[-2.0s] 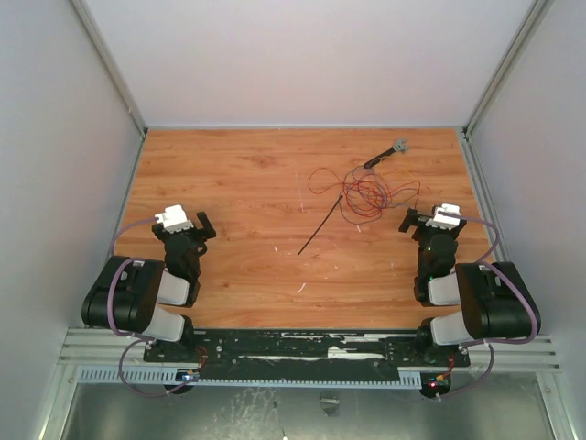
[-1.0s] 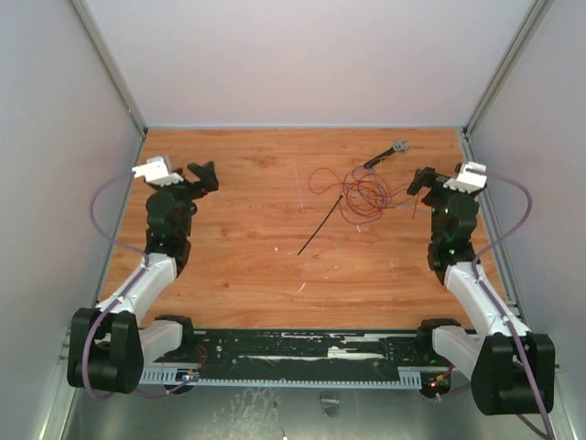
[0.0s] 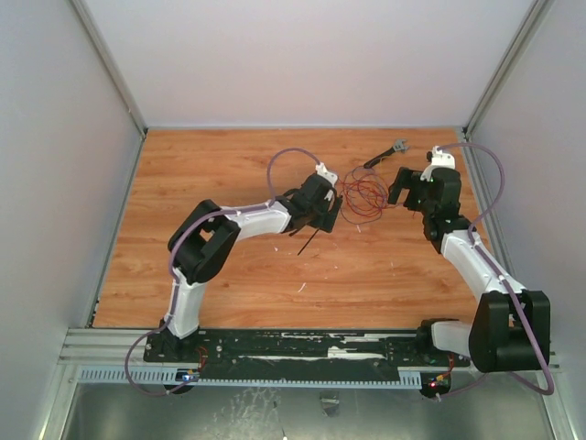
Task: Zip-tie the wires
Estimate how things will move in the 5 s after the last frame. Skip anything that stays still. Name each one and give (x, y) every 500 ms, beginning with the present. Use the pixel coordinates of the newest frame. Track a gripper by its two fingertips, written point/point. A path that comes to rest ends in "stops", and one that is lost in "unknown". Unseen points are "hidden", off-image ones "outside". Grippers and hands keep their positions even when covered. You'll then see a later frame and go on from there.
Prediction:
black zip tie: (320, 225) (320, 225) (320, 225) (308, 232) (300, 238) (300, 238) (300, 238) (304, 239) (283, 231) (256, 189) (242, 186)
left gripper: (322, 194)/(342, 200) (332, 193)/(346, 197) (338, 198)/(342, 200) (314, 202)/(317, 204) (270, 191)/(274, 192) (308, 207)/(322, 210) (317, 211)/(329, 216) (321, 216)/(324, 218) (299, 204)/(301, 205) (265, 159)/(270, 160) (243, 158)/(259, 159)
right gripper: (390, 202)/(408, 207) (392, 199)/(410, 204) (392, 199)/(410, 204) (391, 200)/(409, 205) (388, 202)/(406, 207) (385, 203)/(404, 209) (385, 203)/(404, 209) (385, 203)/(404, 209) (385, 203)/(404, 209) (372, 207)/(391, 211) (345, 206)/(365, 206)

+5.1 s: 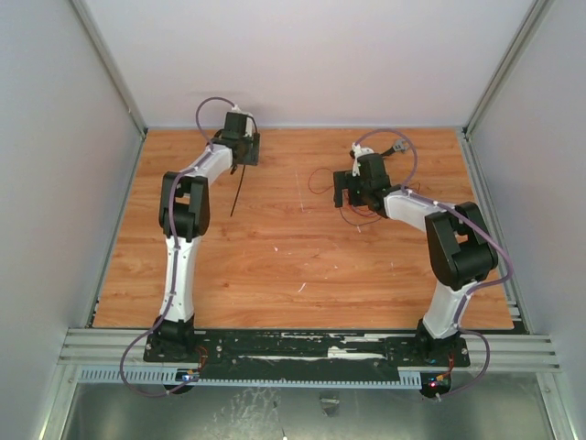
blue wire: (369, 186) (369, 186) (369, 186) (368, 184) (364, 179) (347, 134) (348, 115) (347, 101) (349, 104) (351, 115) (334, 167)
purple wire: (373, 196) (373, 196) (373, 196) (372, 194) (369, 190) (357, 192) (354, 202) (358, 205) stops
left gripper: (238, 158)/(256, 159) (237, 125)/(259, 123) (246, 128)/(269, 127) (260, 128)/(281, 134) (279, 128)/(294, 150) (278, 134)/(303, 152) (290, 134)/(314, 151) (310, 142)/(331, 158) (323, 158)/(337, 167) (312, 164)/(315, 166) (262, 204)/(266, 206)
right gripper: (338, 206)/(358, 205) (343, 211)/(362, 208) (348, 213)/(360, 211) (352, 200)/(355, 200) (354, 174)/(357, 174) (357, 104)/(360, 107) (356, 91)/(359, 94) (359, 80)/(362, 83) (373, 83)/(376, 85) (384, 104)/(387, 107) (398, 161)/(401, 163)

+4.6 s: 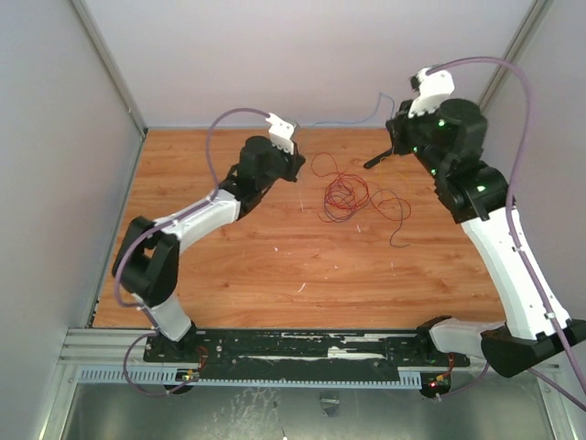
blue wire: (348, 122) (330, 182) (322, 216) (321, 225) (316, 232) (305, 236) (296, 241) stops
left gripper: (301, 159)/(304, 161) (249, 220)/(253, 221) (238, 241)/(242, 242) (229, 243)/(233, 244) (221, 242)/(230, 245) (213, 237)/(234, 246) (220, 205)/(244, 211) (231, 157)/(254, 157) (230, 155)/(253, 154) (233, 159)/(255, 159) (239, 154)/(263, 160)
right gripper: (387, 123)/(390, 126) (402, 174)/(405, 175) (389, 229)/(393, 230) (376, 239)/(380, 240) (367, 244)/(375, 243) (362, 242)/(381, 238) (373, 229)/(394, 226) (391, 223)/(413, 223) (386, 242)/(406, 241) (384, 249)/(396, 248) (388, 194)/(391, 196)

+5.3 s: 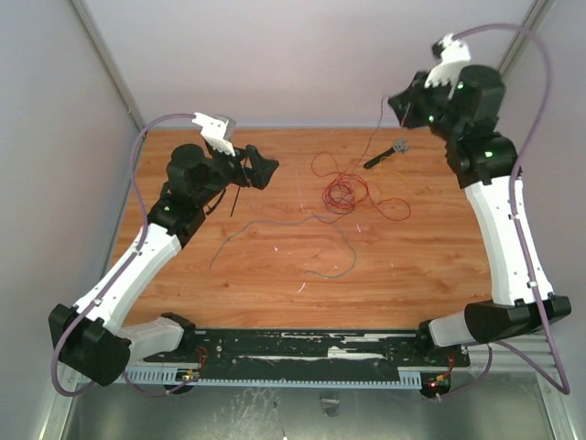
purple wire: (351, 179) (354, 152) (358, 148) (362, 143) (363, 130) (357, 112) (350, 126) (337, 135) (384, 163) stops
red wires: (351, 191) (353, 190) (353, 190) (353, 190) (352, 186) (349, 178) (348, 182) (344, 181) (351, 184) stops
left gripper: (251, 145)/(278, 164) (294, 145)/(317, 162) (316, 149)/(332, 161) (339, 154)/(347, 160) (351, 129)/(354, 132) (339, 66)/(341, 70) (309, 95)/(312, 98) (285, 124)/(288, 127) (268, 119)/(277, 129) (304, 129)/(322, 142) (355, 141)/(360, 157)
right gripper: (388, 99)/(390, 103) (383, 39)/(385, 43) (397, 36)/(400, 37) (412, 33)/(415, 32) (426, 43)/(428, 40) (444, 76)/(447, 75) (474, 92)/(477, 90) (464, 105)/(467, 102) (514, 105)/(518, 103) (477, 101)/(481, 99) (476, 104)/(480, 102)

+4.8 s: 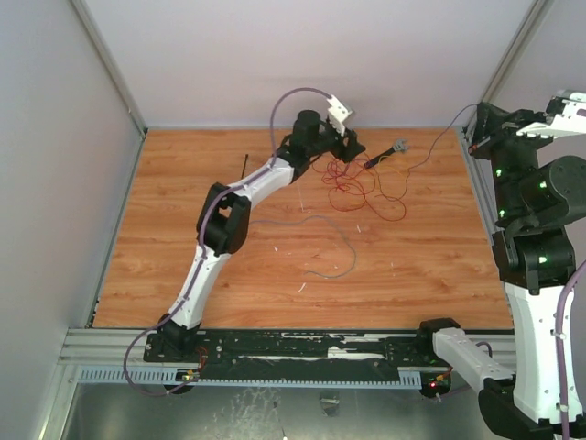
purple wire: (383, 167) (383, 167) (383, 167) (382, 169) (386, 163) (393, 152) (396, 150) (392, 149) (375, 144) (349, 138) (340, 141)
left gripper: (353, 134)/(365, 148) (358, 154)/(349, 174) (366, 159)/(354, 179) (368, 160)/(357, 177) (372, 159)/(365, 176) (378, 158)/(378, 174) (374, 163)/(375, 168) (367, 155)/(369, 158) (347, 122)/(348, 125) (323, 76)/(325, 80) (337, 77)/(339, 80)
right gripper: (478, 104)/(482, 103) (473, 103)/(477, 101) (472, 103)/(476, 101) (467, 104)/(470, 102) (475, 89)/(479, 87) (494, 61)/(499, 59) (506, 59)/(510, 57) (496, 60)/(500, 58) (472, 75)/(475, 72) (435, 107)/(440, 108) (401, 125)/(410, 139)

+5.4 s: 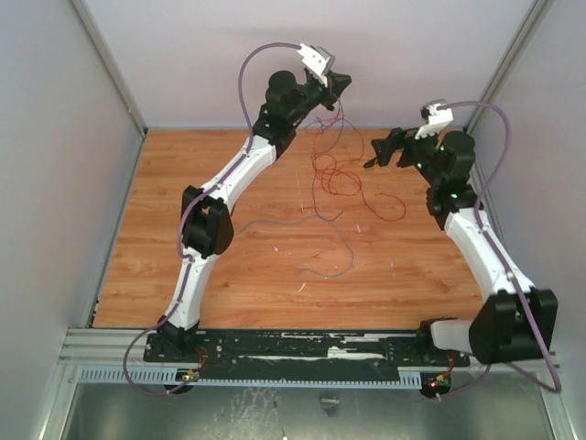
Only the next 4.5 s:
purple wire: (331, 144) (334, 145) (337, 147) (318, 124) (292, 113) (287, 129) (297, 149) (302, 151) (301, 143) (301, 140)
red wires: (347, 175) (348, 175) (349, 174) (351, 174) (355, 179) (358, 185) stops
left gripper: (349, 77)/(351, 81) (358, 76)/(360, 80) (367, 75)/(369, 79) (332, 37)/(335, 41) (304, 8)/(306, 12) (292, 26)/(294, 30) (301, 60)/(303, 63) (301, 73)/(304, 76) (288, 71)/(290, 74) (271, 77)/(273, 80)
right gripper: (373, 141)/(384, 165) (351, 145)/(366, 165) (330, 148)/(348, 166) (369, 152)/(378, 161) (402, 169)/(405, 171) (403, 175)/(417, 178) (374, 178)/(371, 194) (326, 208)/(326, 228) (301, 228)/(315, 238) (324, 211)/(325, 214)

